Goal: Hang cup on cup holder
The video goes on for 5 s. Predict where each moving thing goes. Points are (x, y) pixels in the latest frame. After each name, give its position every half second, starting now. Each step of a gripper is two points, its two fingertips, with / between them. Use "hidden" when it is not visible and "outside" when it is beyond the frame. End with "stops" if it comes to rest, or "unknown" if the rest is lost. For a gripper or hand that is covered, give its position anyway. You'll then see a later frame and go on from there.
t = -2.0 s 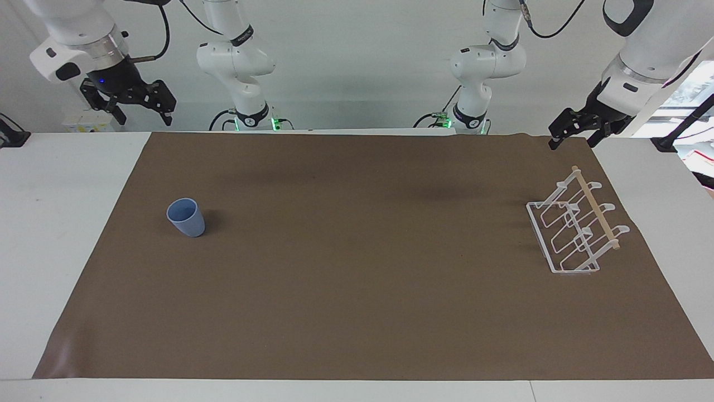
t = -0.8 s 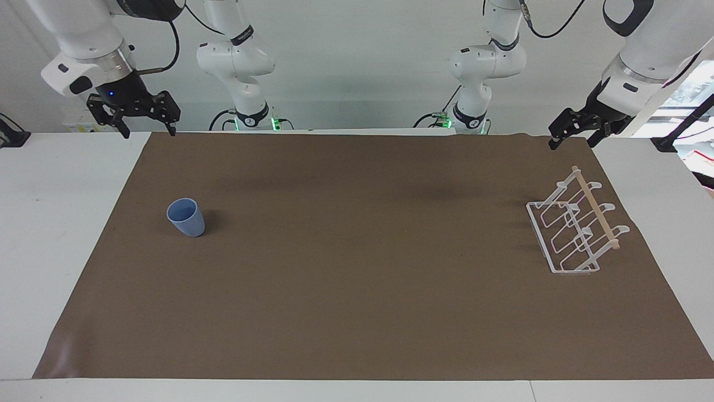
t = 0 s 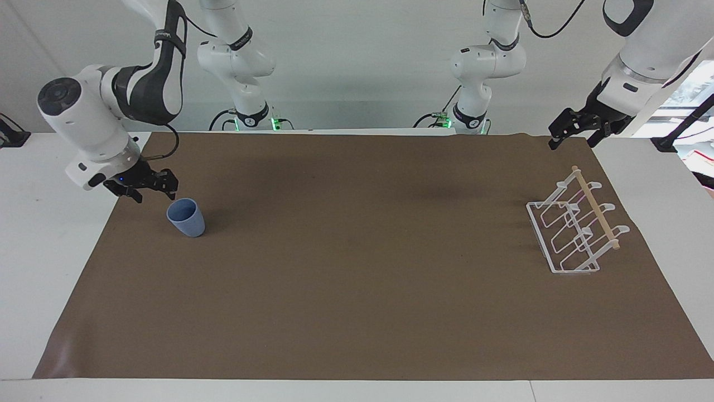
blue plastic cup: (186, 217) (186, 217) (186, 217) (187, 215) (192, 210) (267, 186) (344, 155) (386, 143) (384, 142) (392, 145) (395, 147)
robot's left gripper: (555, 146)/(591, 143) (554, 146)/(590, 143) (555, 146)/(591, 143) (553, 144)/(589, 142) (553, 145)/(589, 142) (549, 158)/(568, 142) (491, 157)/(491, 131) (449, 137)/(444, 108) (423, 135)/(420, 110) (408, 142)/(407, 121) (404, 159)/(406, 135)
robot's right gripper: (142, 200)/(173, 197) (154, 213)/(180, 211) (162, 218)/(184, 214) (172, 218)/(180, 216) (181, 213)/(183, 212) (257, 195)/(258, 194) (332, 164)/(332, 163) (379, 149)/(379, 149) (377, 148)/(377, 148) (386, 149)/(387, 148) (387, 153)/(387, 153)

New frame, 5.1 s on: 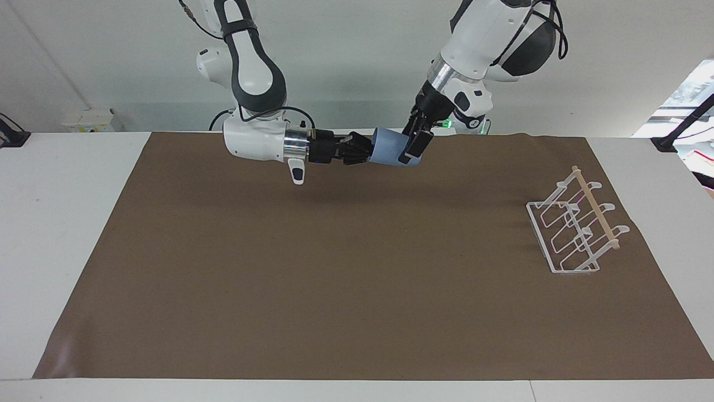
blue plastic cup: (395, 147) (395, 148) (395, 148) (416, 157) (473, 175) (530, 193) (588, 210) (599, 221) (593, 230) (579, 237) (576, 241)
robot's left gripper: (404, 160)/(406, 136) (405, 164)/(407, 145) (405, 164)/(407, 145) (418, 171)/(419, 151) (497, 190)/(497, 169) (576, 213)/(578, 186) (601, 227)/(600, 198) (608, 234)/(604, 206) (603, 245)/(600, 216) (595, 248)/(591, 213) (579, 226)/(586, 192)
robot's right gripper: (387, 154)/(387, 153) (387, 154)/(388, 153) (387, 154)/(387, 153) (374, 157)/(379, 146) (277, 181)/(292, 167) (277, 181)/(292, 167) (252, 185)/(271, 172) (246, 186)/(266, 174) (246, 186)/(266, 174) (233, 188)/(256, 177) (169, 167)/(197, 164)

